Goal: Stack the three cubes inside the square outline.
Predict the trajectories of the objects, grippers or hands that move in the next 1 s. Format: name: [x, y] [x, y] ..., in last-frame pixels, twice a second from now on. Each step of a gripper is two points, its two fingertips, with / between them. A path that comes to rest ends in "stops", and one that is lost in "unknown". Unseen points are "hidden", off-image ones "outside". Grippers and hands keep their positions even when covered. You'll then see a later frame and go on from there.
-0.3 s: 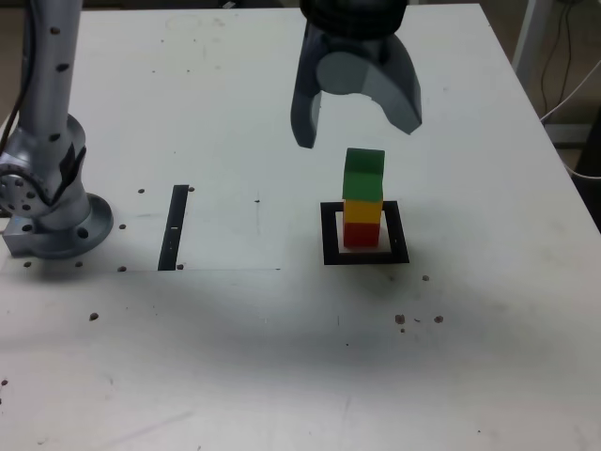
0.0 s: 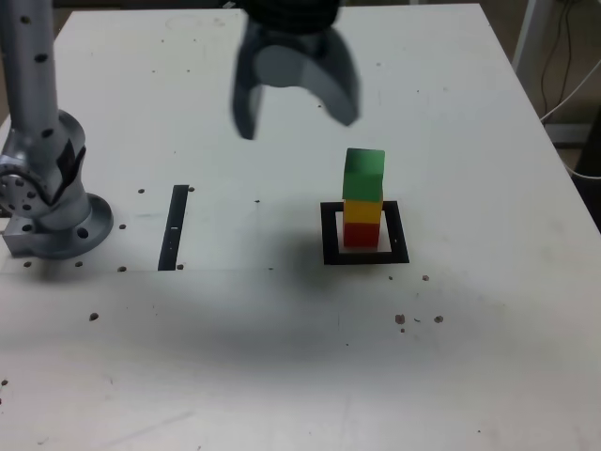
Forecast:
gripper: [345, 144]/[256, 125] [250, 167]/[164, 149] [215, 214]/[132, 198]

